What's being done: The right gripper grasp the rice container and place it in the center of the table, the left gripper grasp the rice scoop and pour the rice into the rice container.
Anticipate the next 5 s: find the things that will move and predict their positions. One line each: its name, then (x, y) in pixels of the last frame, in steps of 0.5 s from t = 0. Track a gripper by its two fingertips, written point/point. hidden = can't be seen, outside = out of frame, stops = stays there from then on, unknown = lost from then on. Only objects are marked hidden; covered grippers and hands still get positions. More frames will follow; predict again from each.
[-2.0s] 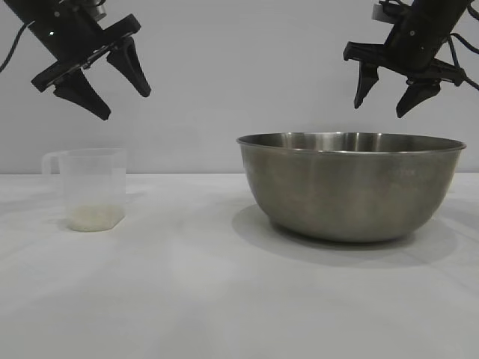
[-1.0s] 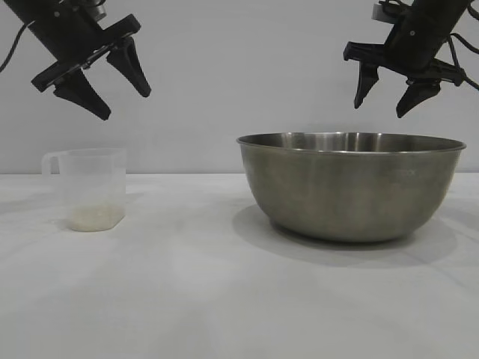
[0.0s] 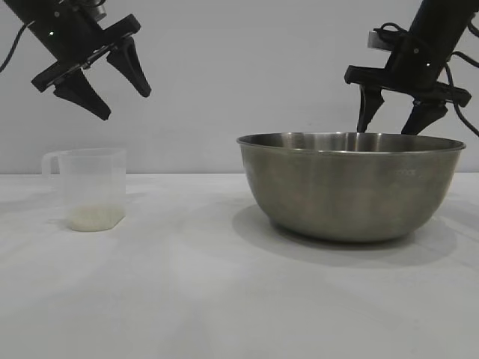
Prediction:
stainless steel bowl: (350, 183) (350, 183) (350, 183) (350, 183) (350, 183) (338, 179) (281, 184) (255, 187) stops
right gripper: (360, 133)/(403, 140) (378, 113)/(427, 123) (380, 124)/(432, 137) (395, 155)/(430, 163) (407, 176)/(435, 182) (413, 177)/(420, 179) (363, 176)/(369, 178) (339, 177)/(349, 180) (318, 170)/(371, 184) (361, 104)/(416, 114) (403, 38)/(460, 44)

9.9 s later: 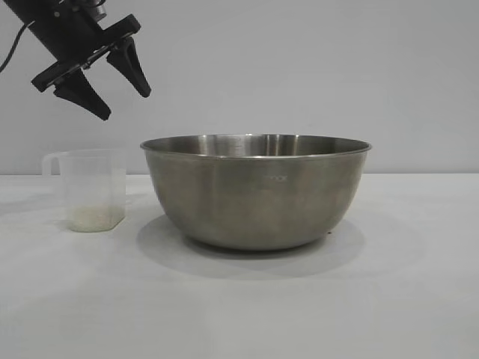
left gripper: (106, 117)/(147, 94) (108, 114)/(148, 91) (102, 118)/(143, 96) (68, 68)/(112, 48) (36, 36)/(85, 10) outside outside outside outside outside outside

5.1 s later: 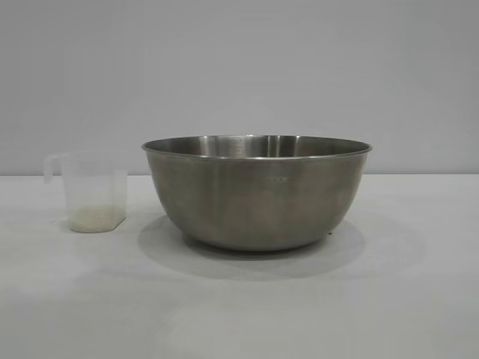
left gripper: outside outside outside outside (8, 188)/(2, 163) (28, 173)/(12, 146) (40, 159)/(23, 134) (50, 147)/(35, 123) (51, 155)/(37, 132) (51, 158)/(38, 136) (60, 182)/(49, 158)

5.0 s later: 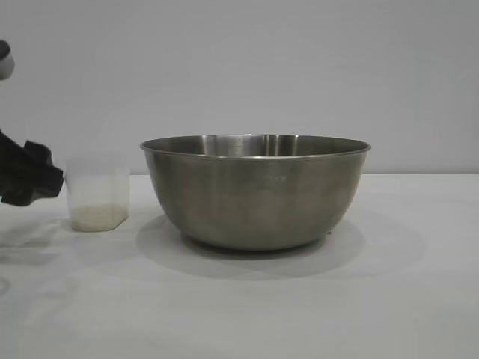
clear plastic measuring cup: (97, 190) (95, 190) (94, 189) (100, 189) (113, 187) (109, 186) (109, 182) (115, 149) (127, 111) (150, 73) (178, 59)
left gripper: (60, 182)/(49, 158) (67, 179)/(43, 154) (76, 174)/(49, 150) (87, 174)/(60, 150) (100, 174)/(77, 152) (97, 181)/(83, 168) (99, 170)/(84, 157) (102, 136)/(89, 123) (109, 101)/(98, 85) (122, 68)/(117, 44) (156, 46)/(152, 24)

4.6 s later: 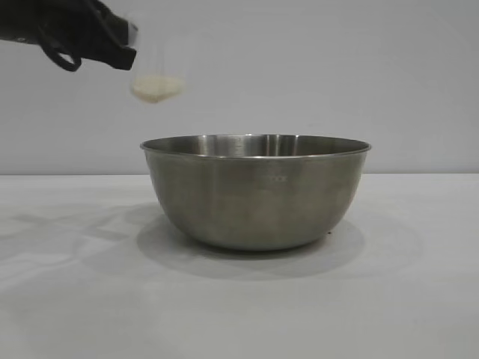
clear plastic measuring cup: (161, 61) (185, 58) (209, 55) (224, 54) (228, 56) (232, 58) (236, 59) (234, 59) (229, 64) (221, 54) (213, 44)
left gripper: (132, 59)/(130, 32) (165, 41)/(161, 21) (198, 22)/(192, 9) (220, 14)/(213, 5) (229, 15)/(226, 6) (238, 16)/(239, 7) (248, 14)/(251, 5) (256, 12)/(259, 3) (257, 19)/(261, 9) (238, 13)/(240, 6) (217, 4)/(218, 1)

